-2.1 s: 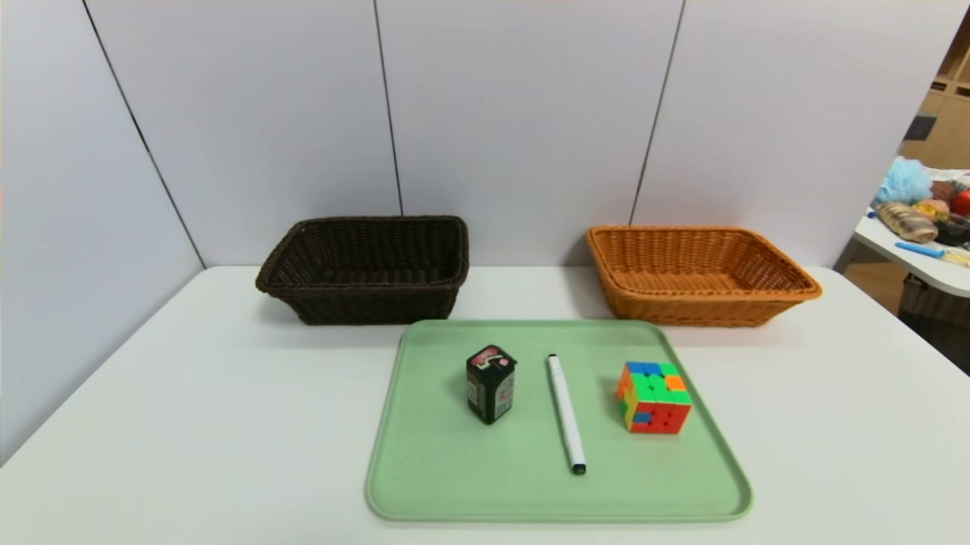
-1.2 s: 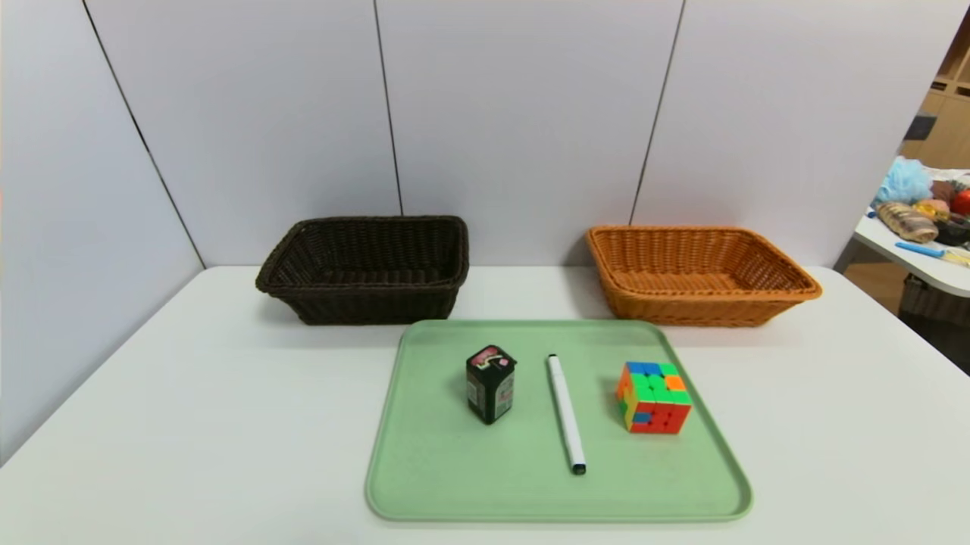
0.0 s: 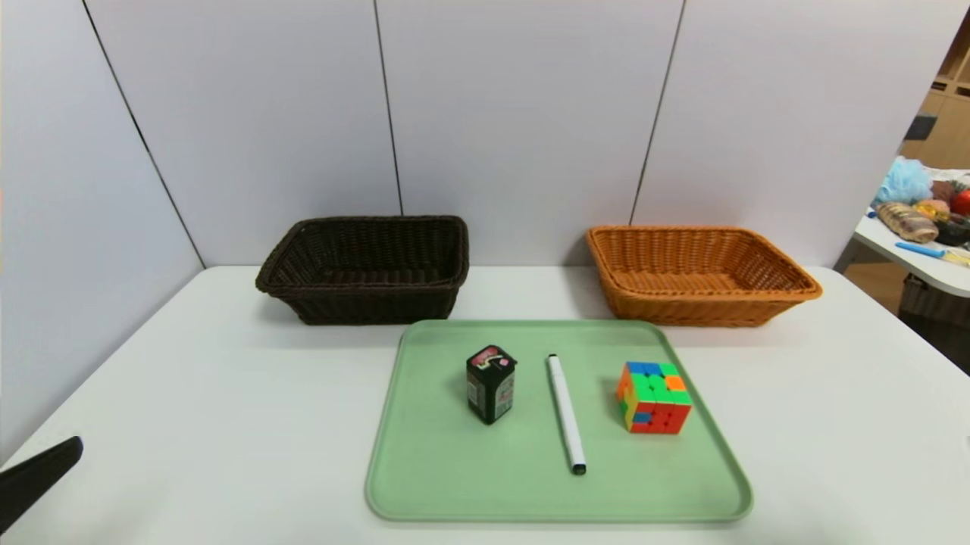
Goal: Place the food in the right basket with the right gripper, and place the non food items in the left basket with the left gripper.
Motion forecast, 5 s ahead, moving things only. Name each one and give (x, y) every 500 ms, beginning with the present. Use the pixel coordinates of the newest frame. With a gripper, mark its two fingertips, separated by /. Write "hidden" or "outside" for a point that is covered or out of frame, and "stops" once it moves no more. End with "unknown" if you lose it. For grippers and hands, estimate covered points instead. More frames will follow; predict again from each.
robot's left gripper: outside/(71, 447) (61, 367)/(156, 380) (129, 351)/(209, 365) (203, 322)/(270, 345) (231, 311)/(295, 336) (226, 322)/(293, 347) (219, 329)/(289, 353) stops
robot's right gripper: (968, 432)/outside (881, 399)/(968, 381) (859, 412)/(943, 395) (842, 416)/(924, 400) (828, 415)/(908, 396) (747, 369)/(815, 341) (620, 338)/(679, 307) (526, 341)/(585, 308) (500, 344)/(562, 313) (488, 350)/(552, 321) (469, 372)/(535, 339)

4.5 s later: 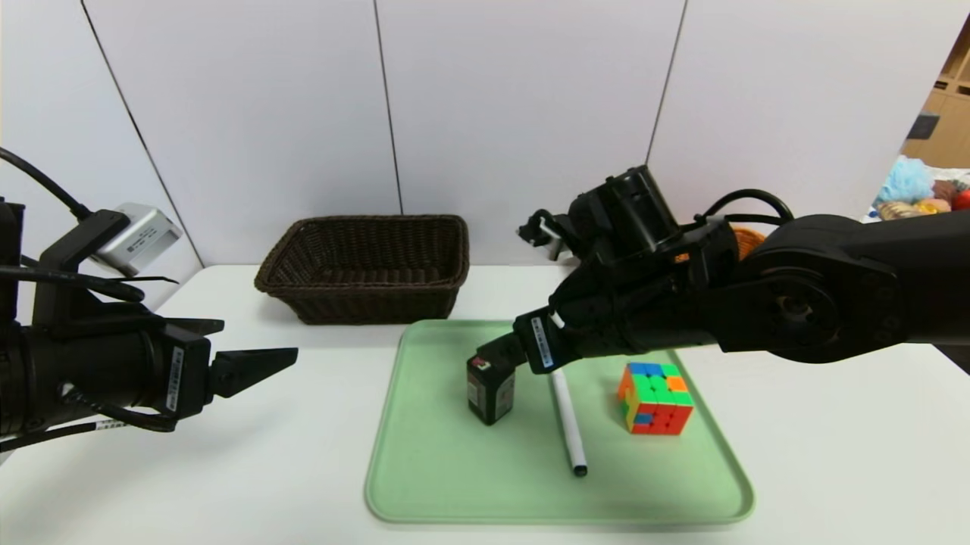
small black gum box: (490, 383) (490, 383) (490, 383) (490, 383) (489, 383) (486, 387) (491, 369) (530, 292) (595, 232) (640, 224) (667, 242)
robot's right gripper: (488, 351)/(551, 322) (467, 373)/(533, 340) (455, 393)/(521, 355) (456, 404)/(519, 365) (454, 399)/(518, 361) (468, 382)/(497, 366) (473, 368)/(501, 352) (511, 285)/(541, 276) (581, 209)/(612, 206) (664, 202)/(694, 202) (692, 223)/(720, 223)

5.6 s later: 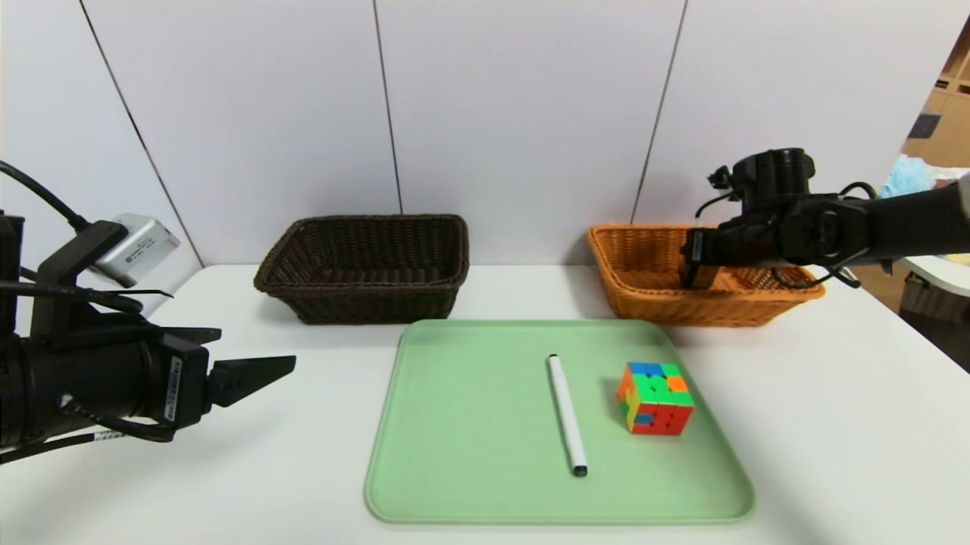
robot's left gripper: (218, 341)/(288, 364) (218, 343)/(289, 366) (218, 343)/(288, 366) (219, 343)/(289, 367) (261, 319)/(327, 348) (321, 312)/(386, 342) (386, 310)/(456, 338) (437, 335)/(511, 356) (474, 348)/(552, 364) (493, 368)/(573, 379) (490, 374)/(567, 379)
robot's right gripper: (691, 250)/(718, 251) (680, 251)/(722, 252) (692, 240)/(747, 244) (752, 234)/(825, 240) (818, 313)/(906, 317) (866, 407)/(952, 399) (876, 446)/(962, 435) stops

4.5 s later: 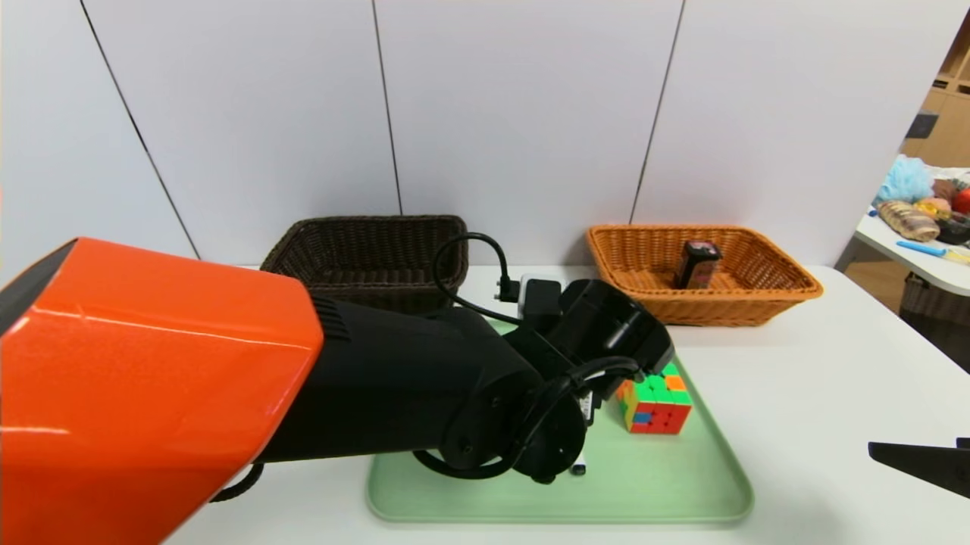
white marker pen: (567, 413) (567, 413) (567, 413) hidden hidden hidden hidden (549, 405) (519, 375) (433, 318) (347, 260)
robot's left gripper: (492, 367)/(572, 379) (490, 373)/(567, 379) (494, 386)/(571, 391) (500, 393)/(576, 400) (502, 398)/(579, 404) (504, 404)/(582, 408) (520, 405)/(566, 407) (541, 404)/(547, 404) (499, 370)/(505, 370) (394, 292)/(400, 292) (341, 259)/(347, 261)

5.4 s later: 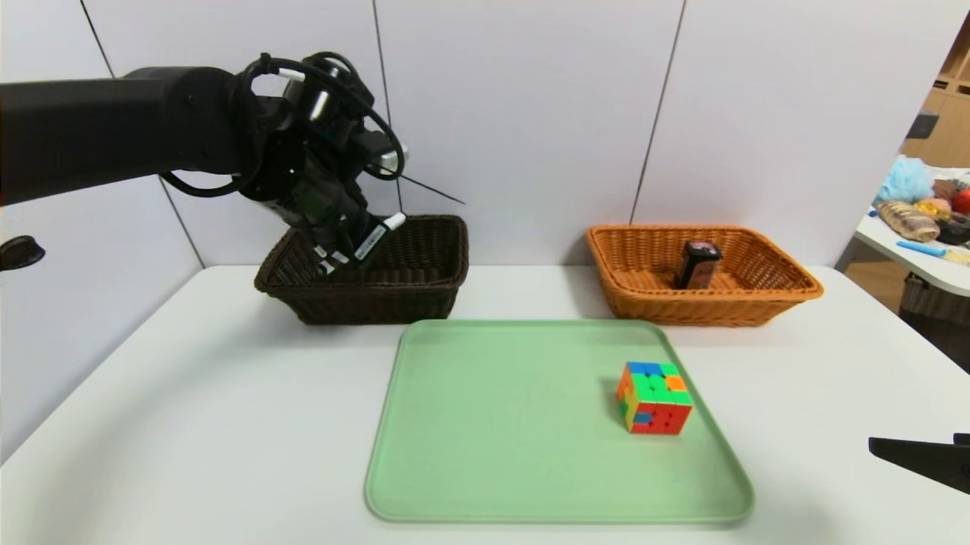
white marker pen: (364, 242) (367, 239) (361, 251) (367, 275) (376, 288) (377, 289) (377, 289) (377, 289) hidden hidden hidden
robot's left gripper: (362, 241)/(366, 244) (365, 237)/(368, 241) (367, 250)/(369, 254) (369, 246)/(374, 256) (359, 221)/(380, 253) (358, 214)/(405, 234) (390, 245)/(458, 257) (440, 297)/(519, 308) (480, 342)/(564, 346) (537, 363)/(626, 371) (568, 360)/(659, 371)

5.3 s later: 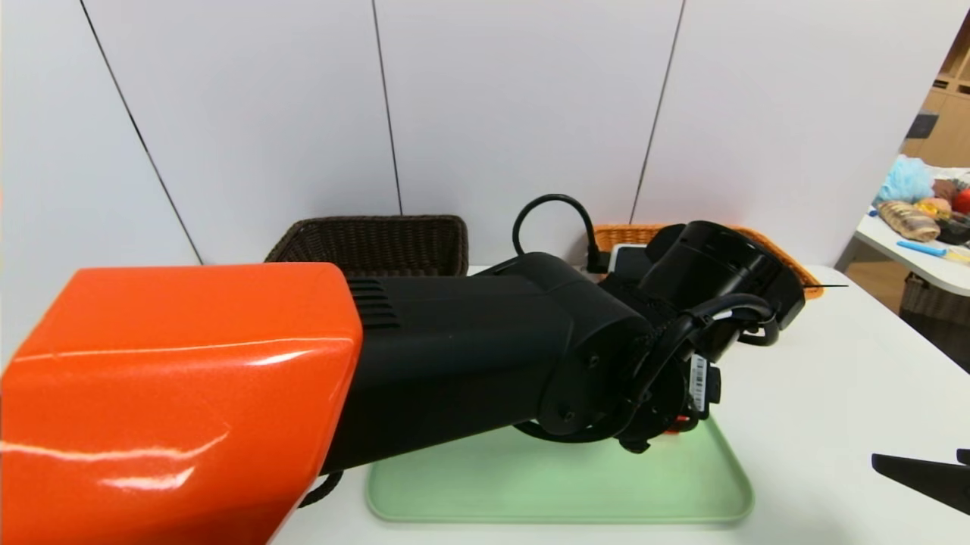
Rubik's cube: (653, 398) (653, 398) (653, 398) (653, 398) (653, 398) (653, 398) (653, 398) (648, 391) (631, 371) (615, 350) (605, 338)
robot's left gripper: (588, 360)/(684, 376) (597, 352)/(689, 384) (611, 344)/(695, 399) (613, 340)/(677, 408) (621, 352)/(662, 429) (637, 345)/(671, 420) (637, 359)/(669, 430) (643, 368)/(675, 440) (650, 384)/(669, 425) (635, 357)/(656, 394) (573, 298)/(594, 330)
robot's right gripper: (882, 462)/(965, 455) (882, 463)/(965, 455) (882, 463)/(966, 456) (882, 466)/(966, 458) (880, 476)/(963, 468) (879, 480)/(962, 472) (876, 483)/(960, 475) (876, 484)/(960, 476) (875, 485)/(959, 477) (873, 474)/(956, 467) (871, 468)/(954, 460)

